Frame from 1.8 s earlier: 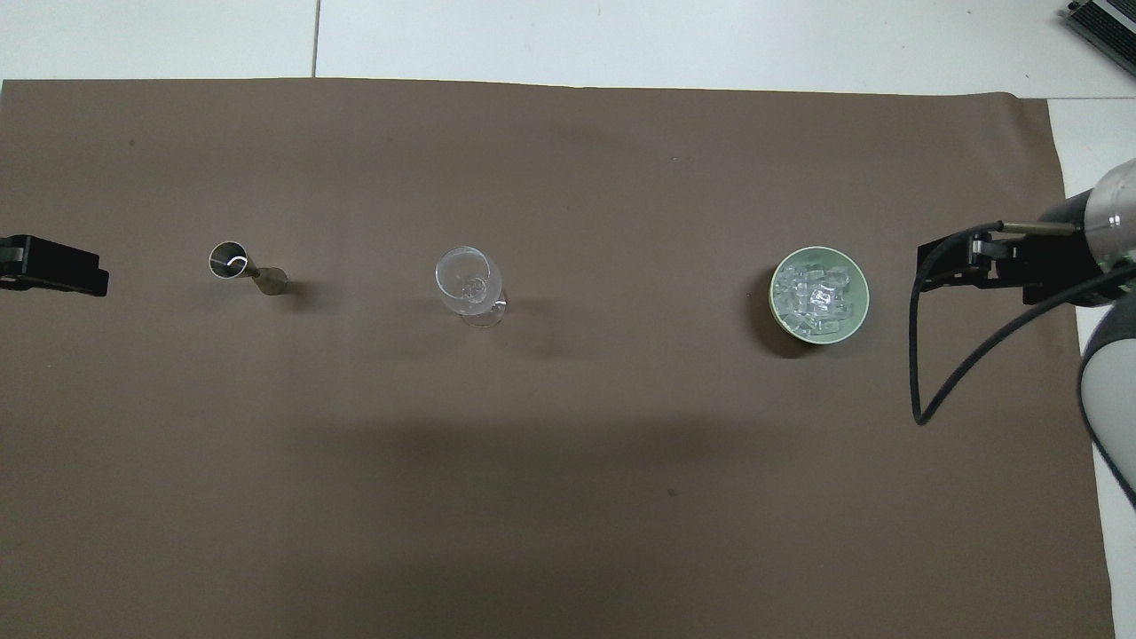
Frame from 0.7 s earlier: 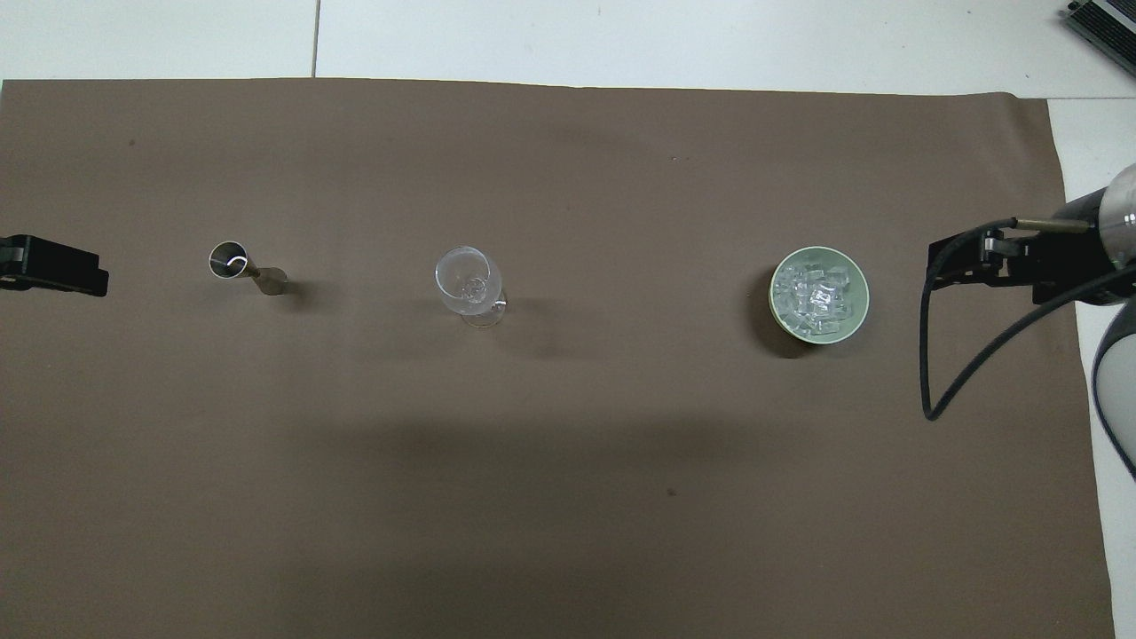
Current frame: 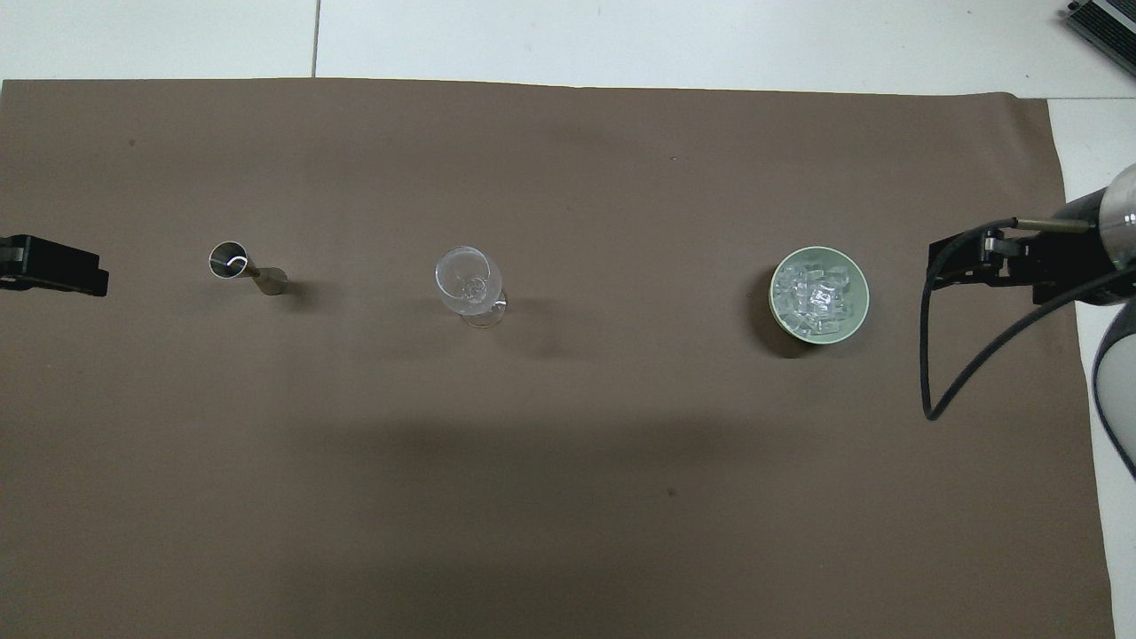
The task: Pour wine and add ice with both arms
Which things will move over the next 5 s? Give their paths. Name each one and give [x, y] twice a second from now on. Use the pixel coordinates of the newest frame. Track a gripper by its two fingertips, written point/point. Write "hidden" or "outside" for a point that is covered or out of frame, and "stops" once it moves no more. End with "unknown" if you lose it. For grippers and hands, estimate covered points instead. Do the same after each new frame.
left gripper: [98, 268]/[107, 284] [94, 267]/[103, 283] [53, 264]/[64, 279] [7, 259]/[21, 274] [21, 257]/[39, 273] [81, 247]/[109, 263] [85, 244]/[112, 261] [87, 242]/[112, 259] [70, 245]/[95, 258] [20, 236]/[36, 280] [21, 227]/[36, 295]

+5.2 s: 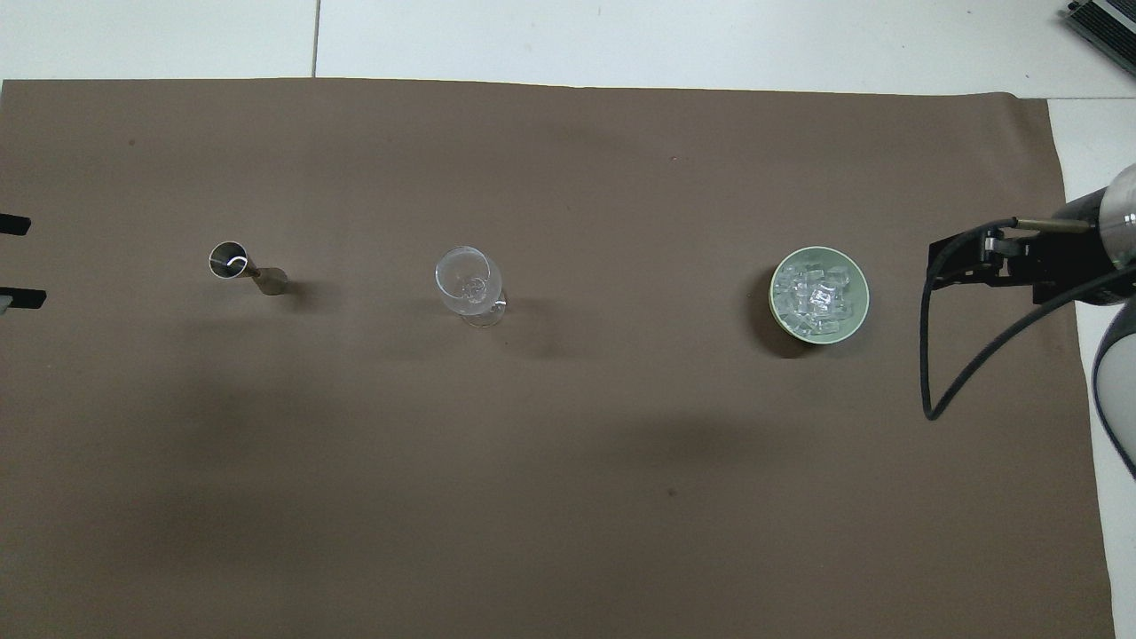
left gripper: [30, 225]/[46, 298] [78, 232]/[79, 309] [144, 248]/[137, 322] [200, 248]/[194, 319] [218, 252]/[216, 319] [243, 249]/[246, 307] [254, 251]/[255, 301] [265, 260]/[265, 296] [266, 270]/[266, 289] [273, 266]/[272, 284] [282, 258]/[279, 275]

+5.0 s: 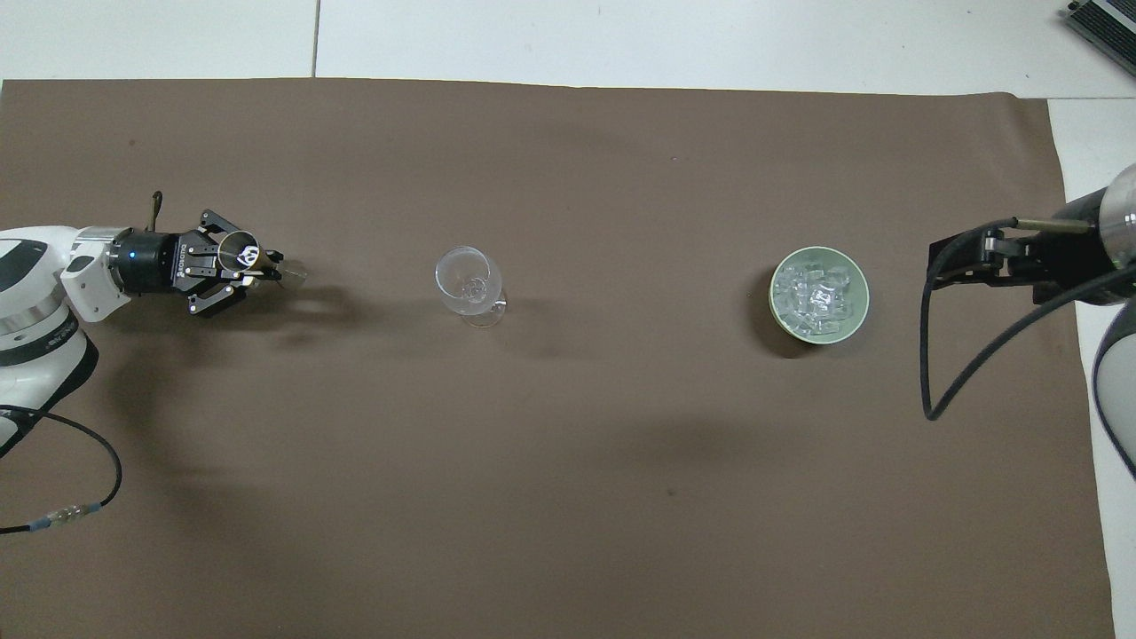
metal jigger: [261, 263] [265, 252] [296, 256] [334, 258] [370, 250] [388, 251] [396, 254] [395, 252] [393, 256] [407, 262] [398, 254]
left gripper: [282, 257]/[279, 275] [287, 249]/[284, 268] [318, 255]/[313, 274] [349, 258]/[346, 274] [384, 254]/[382, 270] [399, 254]/[397, 270] [405, 257]/[403, 273] [402, 256]/[400, 272] [400, 258]/[396, 272] [416, 263]/[410, 278] [403, 254]/[398, 268]

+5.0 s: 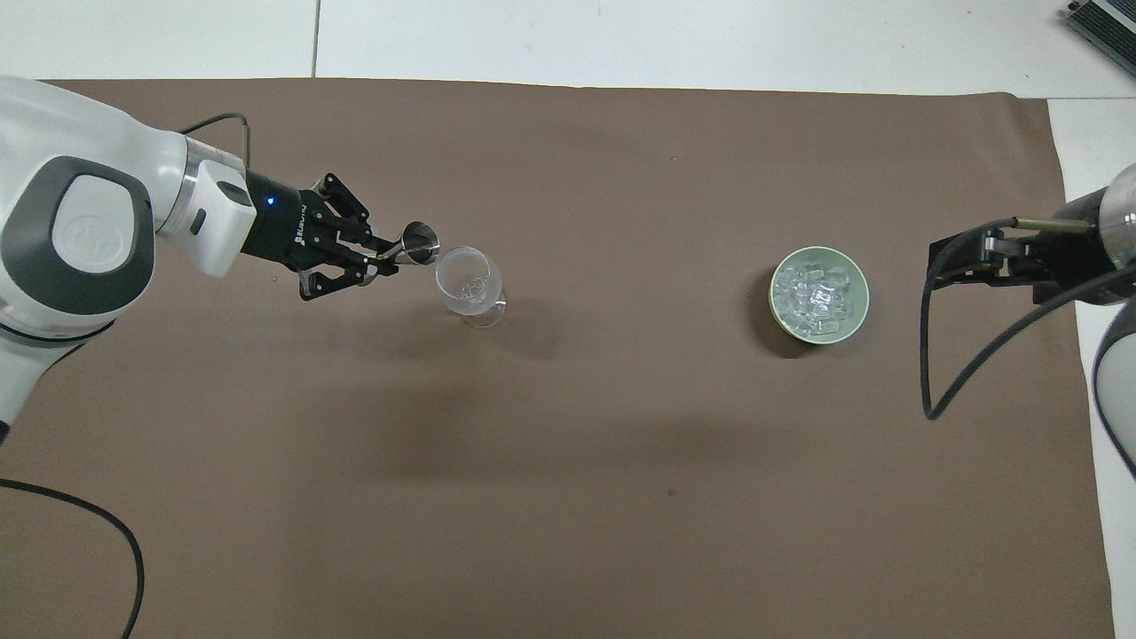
metal jigger: [398, 254] [406, 254] [417, 266] [410, 267] [409, 269] [410, 272] [417, 273] [408, 272] hidden [380, 257] [317, 233]
left gripper: [403, 254]/[398, 268] [408, 256]/[401, 270] [415, 263]/[410, 279] [408, 263]/[403, 279] [405, 263]/[400, 281] [406, 264]/[401, 282] [414, 266]/[408, 286] [408, 265]/[403, 282] [403, 259]/[398, 277] [379, 250]/[373, 268] [312, 229]/[307, 249]

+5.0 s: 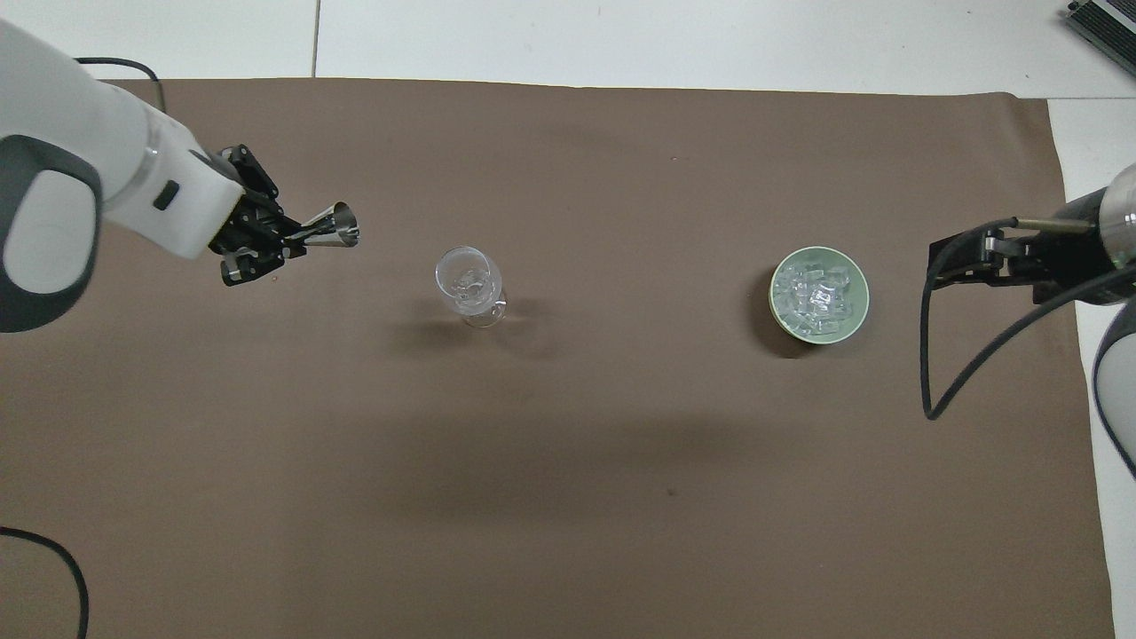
metal jigger: [316, 233] [187, 241] [166, 267] [200, 282] [184, 287] [178, 281] [193, 253] stops
left gripper: [311, 229]/[305, 249] [188, 241]/[187, 261] [175, 265]/[173, 284] [224, 280]/[220, 297] [203, 283]/[201, 300] [197, 275]/[197, 292] [207, 248]/[211, 264] [213, 243]/[217, 262] [201, 228]/[211, 271] [170, 223]/[182, 278] [112, 232]/[119, 293]
right gripper: [930, 257]/[934, 277] [930, 257]/[934, 277] [931, 257]/[934, 277] [934, 256]/[937, 275] [935, 254]/[938, 274] [932, 248]/[934, 267] [893, 233]/[893, 250] [841, 248]/[842, 264] [809, 262]/[810, 278] [790, 276]/[791, 292] [795, 282]/[797, 297]

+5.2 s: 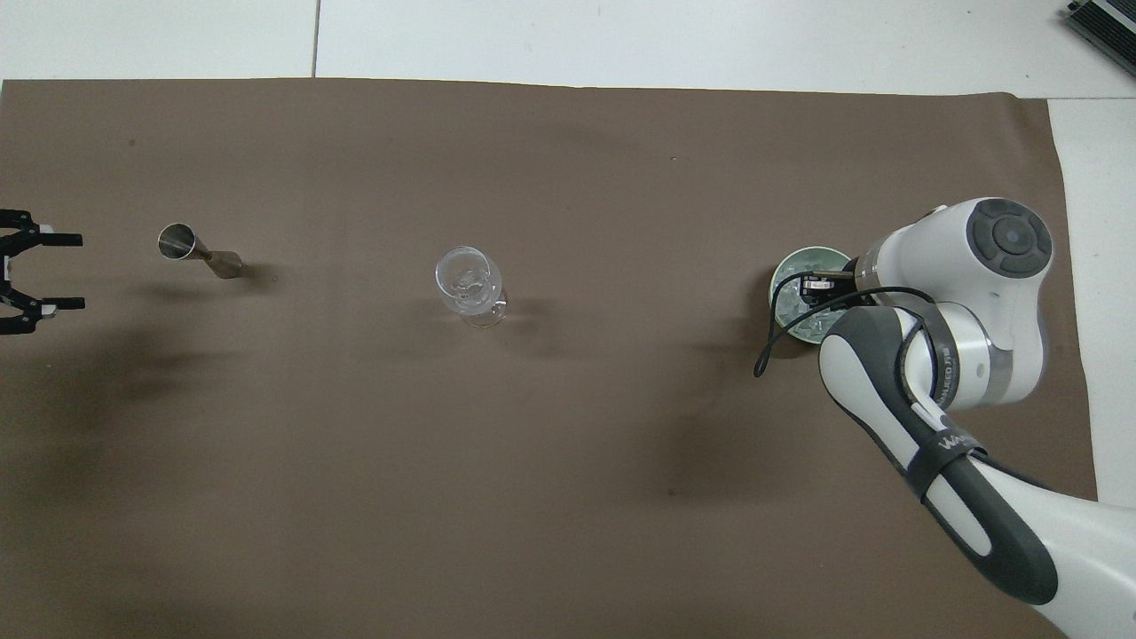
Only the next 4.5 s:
left gripper: [82, 240]/[85, 304] [103, 204]/[112, 266] [122, 201]/[140, 254] [131, 241]/[145, 249] [111, 249]/[123, 260] [84, 262]/[93, 278] [77, 261]/[87, 277] [78, 261]/[89, 277] [83, 261]/[94, 277] [84, 249]/[95, 265]
right gripper: [802, 282]/[804, 296] [825, 259]/[827, 273] [824, 222]/[827, 240] [652, 231]/[658, 248] [579, 227]/[585, 244] [479, 225]/[486, 241] [435, 258]/[442, 272] [446, 264]/[453, 279] stops

